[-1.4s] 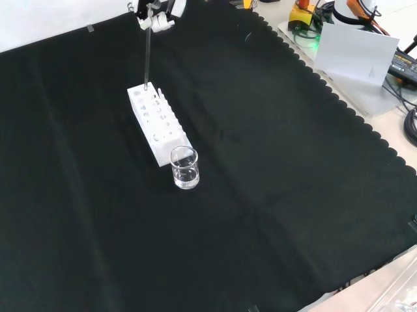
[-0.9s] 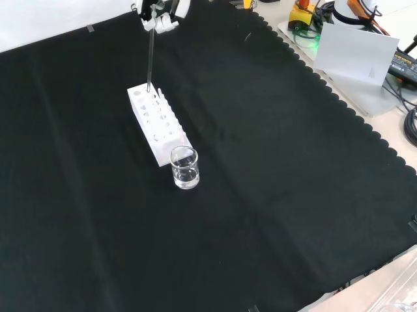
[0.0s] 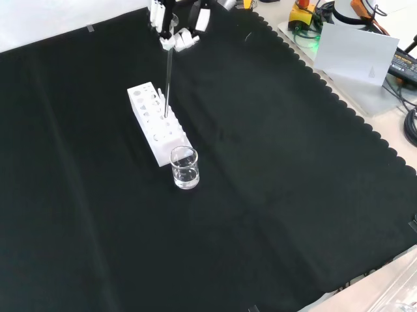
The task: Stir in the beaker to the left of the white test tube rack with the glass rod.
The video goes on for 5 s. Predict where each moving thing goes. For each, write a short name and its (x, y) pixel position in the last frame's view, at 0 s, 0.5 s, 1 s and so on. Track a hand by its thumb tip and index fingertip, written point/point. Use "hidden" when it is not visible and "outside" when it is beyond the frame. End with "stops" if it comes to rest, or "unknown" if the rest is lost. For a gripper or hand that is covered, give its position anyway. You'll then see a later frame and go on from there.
glass rod: (169, 70) (177, 83) (184, 96) (186, 107) (183, 114) (184, 117) (185, 120) (192, 129) (185, 134) (180, 128) (179, 128)
white five-fingered robot hand: (177, 48)/(167, 47) (184, 62)/(175, 61) (192, 76)/(183, 76) (194, 88)/(185, 88) (189, 96)/(181, 97) (191, 99)/(182, 100) (193, 103)/(184, 104) (199, 114)/(191, 116) (191, 120)/(183, 122) (186, 113)/(178, 116) (185, 114)/(178, 117)

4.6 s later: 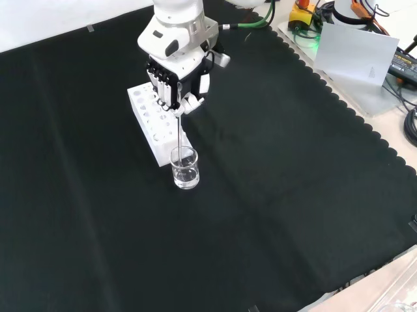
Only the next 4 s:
glass rod: (179, 126) (179, 129) (180, 132) (180, 134) (180, 135) (180, 136) (179, 135) (178, 123) (185, 120)
white five-fingered robot hand: (185, 111)/(177, 114) (185, 114)/(178, 117) (186, 118)/(178, 121) (186, 121)/(179, 124) (186, 122)/(179, 125) (186, 123)/(179, 126) (185, 121)/(177, 124) (183, 109)/(176, 111) (192, 105)/(184, 107)

